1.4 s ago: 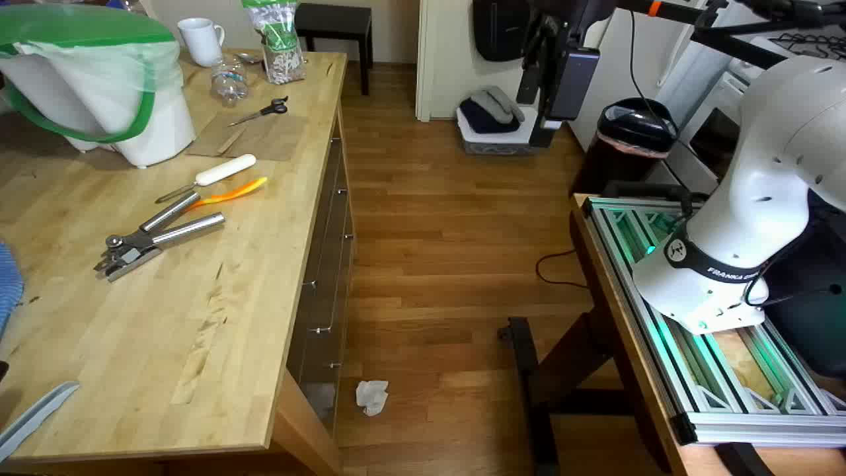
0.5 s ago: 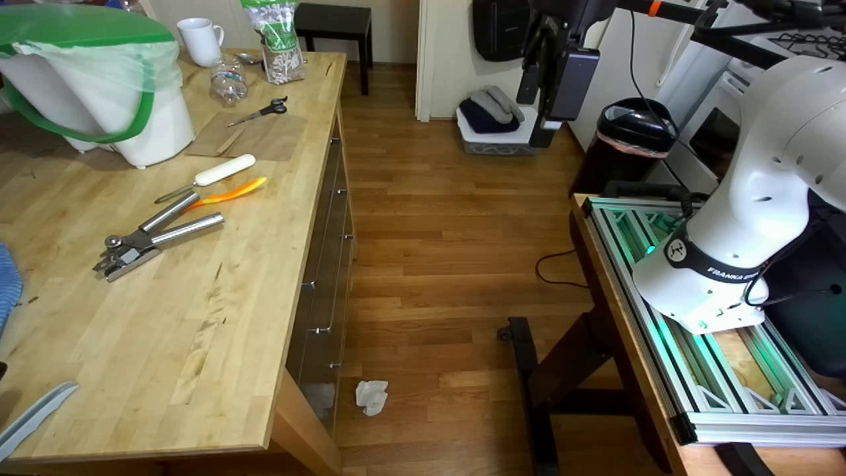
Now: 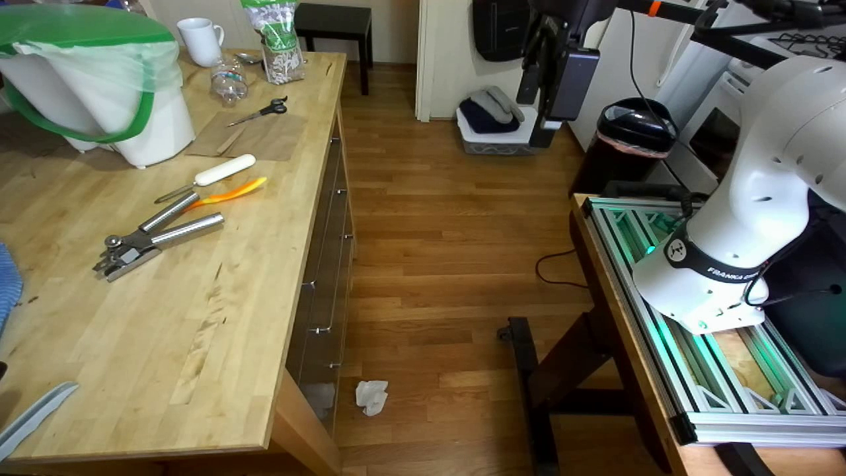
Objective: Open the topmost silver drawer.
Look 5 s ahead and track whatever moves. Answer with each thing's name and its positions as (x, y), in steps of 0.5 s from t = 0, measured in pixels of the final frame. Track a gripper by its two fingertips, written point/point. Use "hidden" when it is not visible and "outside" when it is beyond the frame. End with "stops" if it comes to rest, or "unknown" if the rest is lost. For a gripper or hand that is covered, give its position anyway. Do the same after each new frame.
gripper: (523, 103)/(537, 143) (517, 94)/(514, 129) (506, 95)/(485, 117) (502, 92)/(482, 115) (498, 94)/(475, 115) (454, 149)/(420, 158) (399, 173)/(361, 174) (393, 178)/(356, 180) (380, 190)/(342, 188) (376, 199)/(338, 196) (375, 201)/(338, 198)

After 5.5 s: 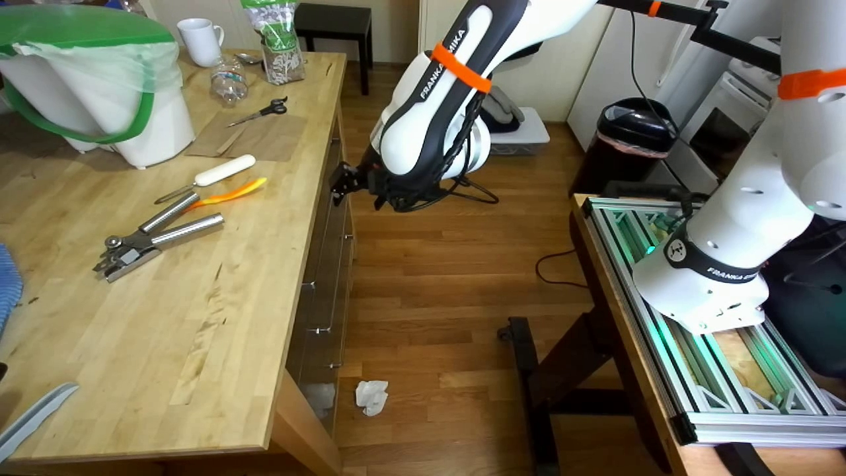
gripper: (374, 207)/(337, 204) (373, 211)/(336, 207) (364, 214)/(333, 211) (354, 218)/(336, 216) (349, 218)/(328, 215) (347, 219)/(333, 217) (349, 222)/(334, 221) (348, 219)/(326, 217) (345, 218)/(328, 217) (346, 219)/(345, 219) (353, 221)/(343, 221)

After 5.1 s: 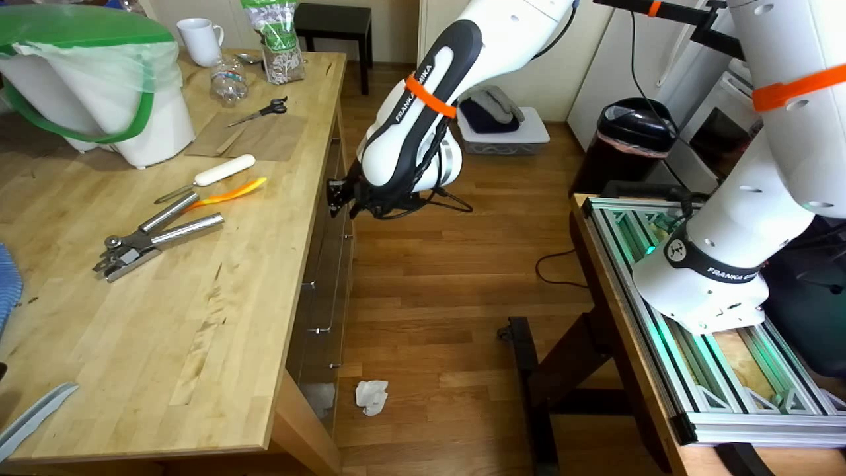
silver drawer with utensils: (219, 214) (219, 214) (219, 214) (222, 214) (230, 214) (266, 214) (293, 214) (298, 214) (304, 214) (313, 214) (325, 214)
gripper: (350, 217)/(333, 216) (361, 215)/(326, 212) (356, 220)/(323, 217) (341, 221)/(324, 220) (338, 220)/(331, 219) (374, 220)/(368, 219) (409, 216)/(403, 215) (410, 210)/(404, 209) (415, 216)/(409, 215) (425, 216)/(418, 215) (449, 215)/(443, 214)

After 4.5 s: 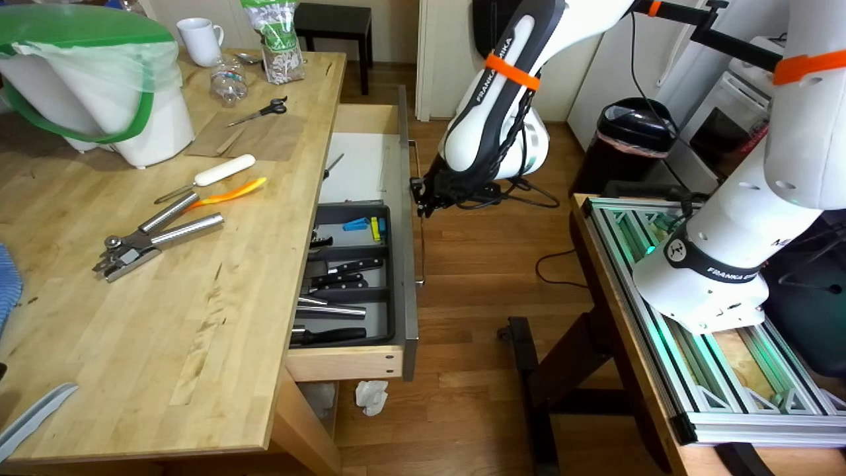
silver drawer with utensils: (313, 214) (326, 214) (338, 213) (348, 213) stops
gripper: (426, 216)/(420, 215) (451, 215)/(445, 214) (462, 217)/(456, 216) (490, 221)/(475, 223) (513, 159)/(480, 170) (511, 150)/(479, 164) (467, 154)/(455, 166) (431, 171)/(430, 172) (433, 181)/(433, 182) stops

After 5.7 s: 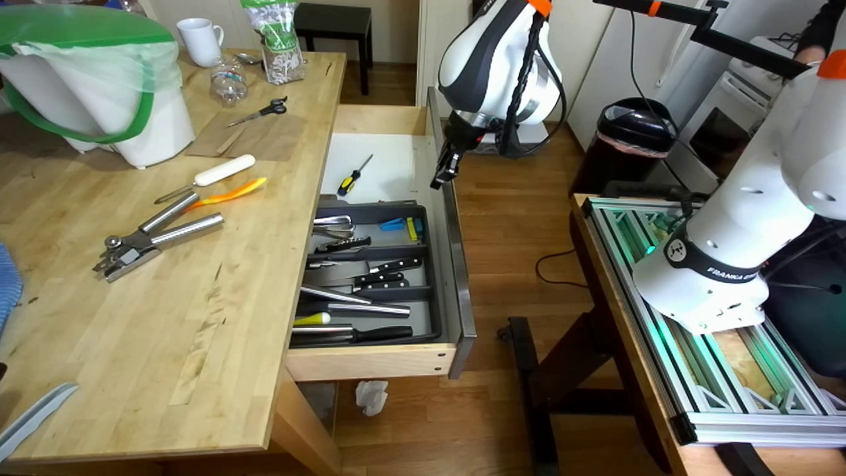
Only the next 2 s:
silver drawer with utensils: (350, 213) (369, 213) (391, 213) stops
gripper: (434, 187)/(434, 187) (450, 194)/(450, 194) (444, 183)/(444, 184) (436, 166)/(436, 167) (444, 142)/(433, 157)

